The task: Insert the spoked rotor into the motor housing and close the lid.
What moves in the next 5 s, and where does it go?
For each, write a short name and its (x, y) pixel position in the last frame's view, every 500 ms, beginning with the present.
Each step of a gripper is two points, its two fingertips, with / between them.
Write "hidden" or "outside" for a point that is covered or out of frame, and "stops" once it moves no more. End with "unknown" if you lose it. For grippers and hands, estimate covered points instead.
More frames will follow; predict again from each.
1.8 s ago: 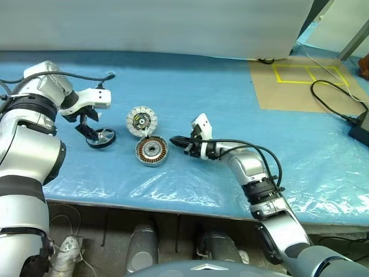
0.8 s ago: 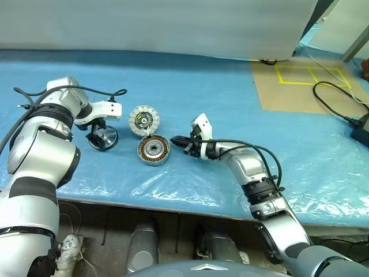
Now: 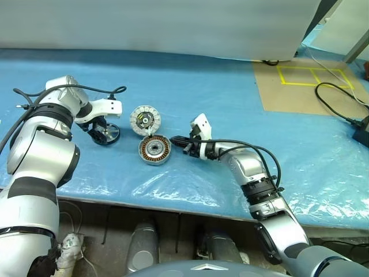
left gripper: (105, 143)/(107, 130) (106, 143)/(109, 130) (107, 148)/(111, 132) (107, 149)/(112, 130) (107, 143)/(112, 123) (107, 143)/(111, 123) (105, 144)/(111, 125) (106, 145)/(111, 127) (106, 144)/(111, 129) (107, 142)/(112, 132) (110, 139)/(113, 133)

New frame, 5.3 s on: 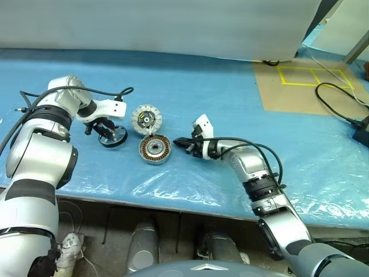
spoked rotor with black rim: (113, 136) (123, 122) (139, 126) (147, 139) (147, 143) (145, 143) (143, 144) (147, 145) (152, 147) stops
left gripper: (112, 138)/(115, 131) (121, 124)/(123, 116) (137, 130)/(137, 120) (145, 143)/(144, 133) (145, 147)/(144, 137) (144, 147)/(143, 137) (142, 147)/(142, 137) (143, 149)/(142, 135) (146, 148)/(143, 130) (151, 138)/(146, 121) (144, 150)/(135, 136)
right gripper: (173, 142)/(174, 140) (181, 131)/(181, 129) (183, 126)/(184, 124) (185, 126)/(185, 125) (185, 128)/(186, 127) (185, 131)/(185, 130) (185, 133)/(185, 132) (185, 135)/(185, 134) (185, 136)/(185, 135) (181, 135)/(181, 134) (165, 131)/(166, 130)

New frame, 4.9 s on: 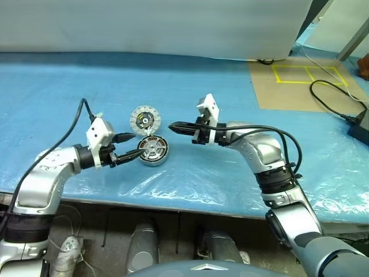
left gripper: (145, 150)/(137, 135) (138, 152)/(126, 140) (140, 151)/(129, 138) (142, 143)/(129, 133) (138, 144)/(125, 133) (134, 144)/(120, 134) (136, 145)/(123, 134) (138, 149)/(126, 137) (142, 149)/(129, 138) (143, 149)/(131, 138) (145, 148)/(131, 137)
right gripper: (168, 127)/(169, 126) (153, 146)/(153, 144) (142, 154)/(142, 152) (140, 114)/(140, 113) (157, 130)/(156, 127) (174, 145)/(171, 141) (179, 162)/(166, 147) (176, 164)/(156, 147) (176, 166)/(156, 150) (175, 163)/(157, 148) (174, 162)/(157, 147)

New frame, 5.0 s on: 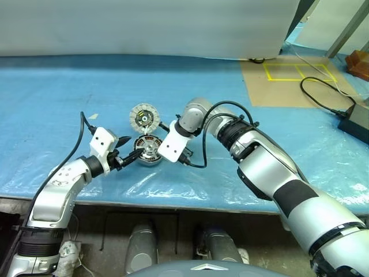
spoked rotor with black rim: (148, 148) (161, 150) (160, 154) (160, 156) stops
motor housing with copper coils: (148, 150) (161, 152) (160, 156) (160, 157) stops
round silver motor lid: (145, 118) (165, 122) (164, 124) (165, 125) (165, 126) (165, 126) (164, 126) (162, 127) (160, 127) (159, 135) (158, 145)
left gripper: (145, 148)/(131, 137) (148, 149)/(136, 137) (148, 148)/(136, 136) (148, 149)/(136, 137) (148, 147)/(135, 136) (148, 143)/(135, 132) stops
right gripper: (174, 162)/(157, 147) (172, 160)/(159, 144) (172, 164)/(158, 147) (173, 168)/(158, 149) (174, 153)/(161, 140) (181, 115)/(179, 108) (183, 105)/(182, 102) (176, 112)/(175, 109) (169, 118)/(169, 116) (163, 129)/(163, 127) (165, 149)/(166, 147)

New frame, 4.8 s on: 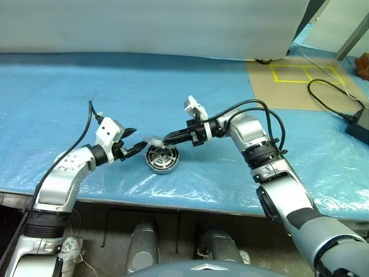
round silver motor lid: (159, 143) (157, 149) (160, 151) (159, 153) (159, 153) (159, 155) stops
left gripper: (148, 142)/(137, 129) (146, 143)/(136, 130) (123, 160)/(113, 146) (125, 159)/(117, 143) (132, 157)/(125, 140) (136, 158)/(129, 141) (139, 157)/(132, 141) (143, 156)/(135, 140) (143, 159)/(136, 143) stops
right gripper: (163, 142)/(163, 140) (170, 160)/(170, 158) (170, 152)/(170, 150) (151, 131)/(150, 129) (138, 136)/(138, 134) (144, 152)/(144, 150) (154, 154)/(155, 146) (161, 149)/(165, 133) (156, 155)/(161, 134) (153, 164)/(156, 140) (153, 165)/(155, 143)

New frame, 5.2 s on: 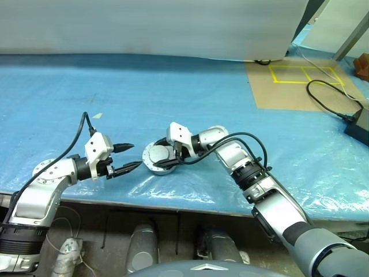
round silver motor lid: (159, 156) (164, 155) (163, 155) (163, 155) (164, 155) stops
left gripper: (142, 162)/(134, 145) (143, 160)/(135, 144) (143, 159)/(135, 143) (143, 159)/(135, 143) (146, 157)/(139, 143) (152, 154)/(149, 148) (154, 155)/(154, 153) stops
right gripper: (153, 164)/(154, 144) (158, 162)/(160, 143) (156, 162)/(157, 143) (156, 163)/(158, 143) (157, 164)/(159, 144) (157, 164)/(159, 144) (157, 164)/(159, 144) (157, 164)/(159, 144) (158, 164)/(159, 144) (159, 164)/(160, 144) (161, 162)/(164, 142)

